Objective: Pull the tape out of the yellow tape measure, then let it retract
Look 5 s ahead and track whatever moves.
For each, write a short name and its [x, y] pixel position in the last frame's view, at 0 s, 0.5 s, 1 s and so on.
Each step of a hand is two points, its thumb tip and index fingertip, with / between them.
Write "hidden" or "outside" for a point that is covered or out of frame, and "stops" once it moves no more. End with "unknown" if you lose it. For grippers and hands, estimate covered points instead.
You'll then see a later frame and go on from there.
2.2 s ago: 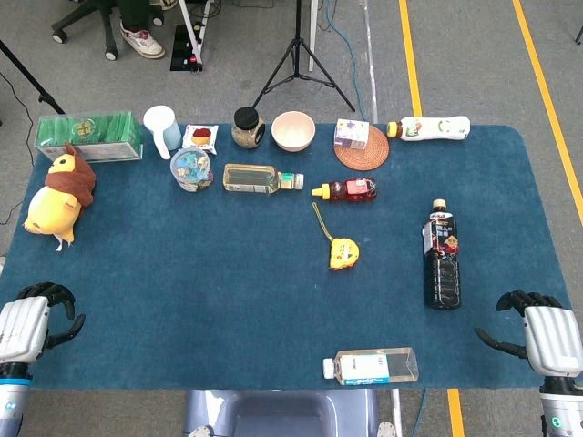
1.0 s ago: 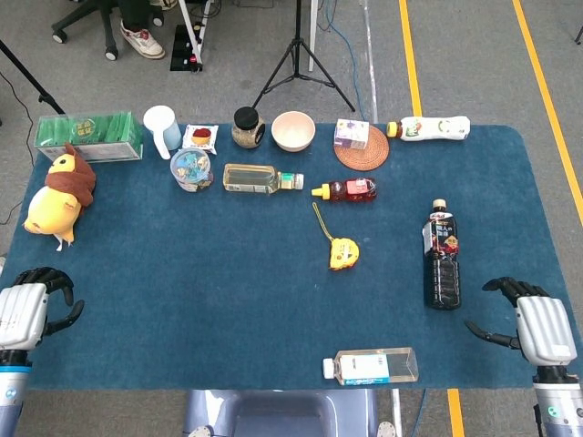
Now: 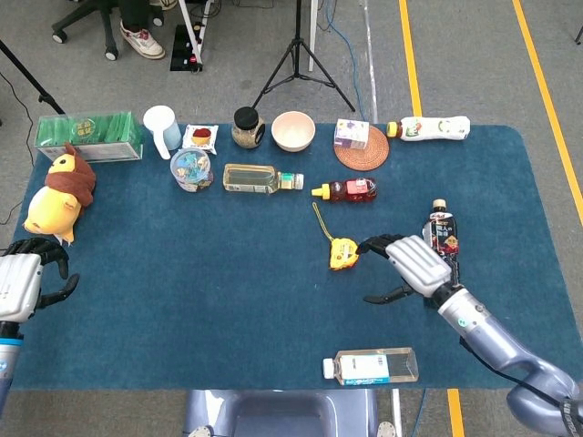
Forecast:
left robot hand: [77, 275]/[65, 278] [74, 274]/[61, 277] [63, 278]/[50, 281] [55, 282]/[42, 285] [58, 282]/[46, 285] [67, 280]/[55, 283] [64, 280]/[51, 283] [62, 281]/[49, 284] [63, 281]/[51, 284] [61, 282]/[49, 285] [75, 281]/[63, 284]
right robot hand: [364, 299]/[358, 252] [331, 290]/[319, 246] [315, 286]/[303, 245] [315, 283]/[305, 246] [329, 277]/[321, 242] [340, 276]/[332, 243] [338, 274]/[333, 242] [342, 273]/[337, 241] [346, 274]/[342, 242] [347, 275]/[344, 243] [341, 280]/[339, 247]

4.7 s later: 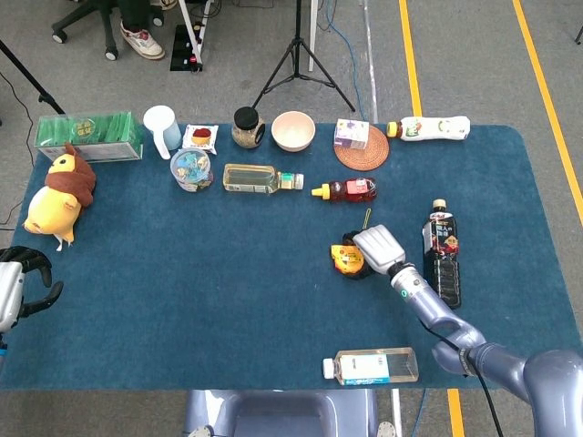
yellow tape measure: [348, 259] [338, 265] [326, 273] [314, 280] [308, 279] [306, 276] [304, 274] [301, 275] [301, 274] [302, 273] [304, 270]
left robot hand: [60, 282]/[47, 286] [85, 281]/[74, 283] [134, 274]/[123, 272] [211, 263]/[198, 256] [253, 261]/[242, 254] [256, 263]/[257, 249] [262, 265]/[269, 248] [272, 268]/[280, 252] [280, 269]/[288, 254] stops
right robot hand: [346, 275]/[344, 243] [337, 283]/[335, 250] [327, 294]/[323, 258] [315, 302]/[311, 264] [308, 301]/[304, 262] [306, 296]/[304, 259] [305, 295]/[302, 257] [302, 296]/[299, 258] [300, 295]/[297, 257] [300, 293]/[298, 255] [302, 290]/[301, 253]

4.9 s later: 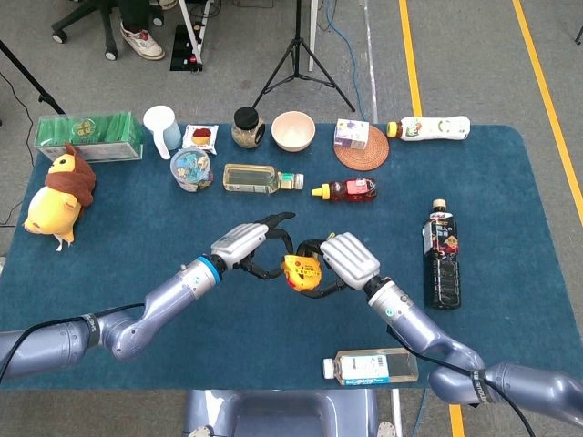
yellow tape measure: [302, 271] [309, 267] [314, 263] [317, 260] [322, 257] [330, 256] [341, 255] [351, 254] [357, 256] [360, 258] [363, 259]
left robot hand: [282, 269]/[291, 254] [283, 265]/[287, 256] [283, 261]/[284, 256] [284, 257]/[283, 253] [286, 250]/[284, 246] [284, 244]/[281, 241] [263, 242]/[260, 239] [238, 242]/[235, 238] [204, 243]/[201, 239] [167, 243]/[165, 240] [140, 242]/[137, 239]
right robot hand: [301, 291]/[299, 254] [307, 287]/[306, 250] [312, 282]/[312, 246] [315, 280]/[315, 243] [320, 276]/[320, 239] [328, 275]/[330, 238] [339, 274]/[341, 237] [349, 273]/[351, 237] [355, 274]/[357, 237] [358, 276]/[360, 239] [360, 278]/[362, 241]

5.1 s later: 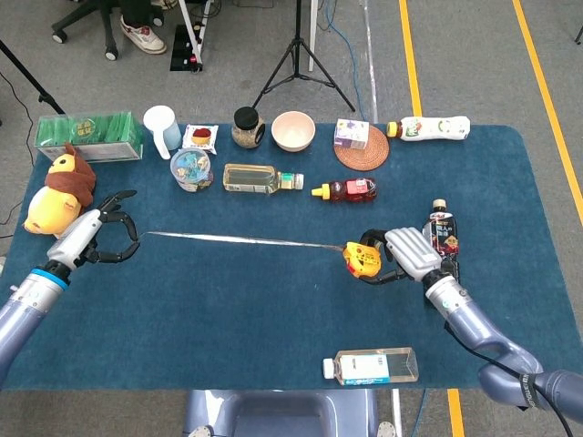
yellow tape measure: [363, 259] [363, 259] [356, 259] [354, 257] [354, 259] [357, 262] [356, 265] [351, 268] stops
left robot hand: [138, 242]/[135, 239] [165, 242]/[162, 239] [217, 244]/[215, 241] [250, 253]/[259, 216] [233, 246]/[241, 198] [192, 249]/[197, 198] [157, 251]/[159, 203] [120, 251]/[116, 224] [61, 265]/[49, 265] [27, 297]/[13, 302] [25, 314]/[11, 319]
right robot hand: [360, 278]/[362, 241] [359, 278]/[361, 242] [353, 277]/[355, 241] [351, 275]/[353, 240] [351, 277]/[353, 242] [354, 280]/[354, 245] [358, 283]/[356, 246] [375, 274]/[374, 243] [422, 260]/[425, 243] [478, 276]/[486, 262] [502, 297]/[513, 285]

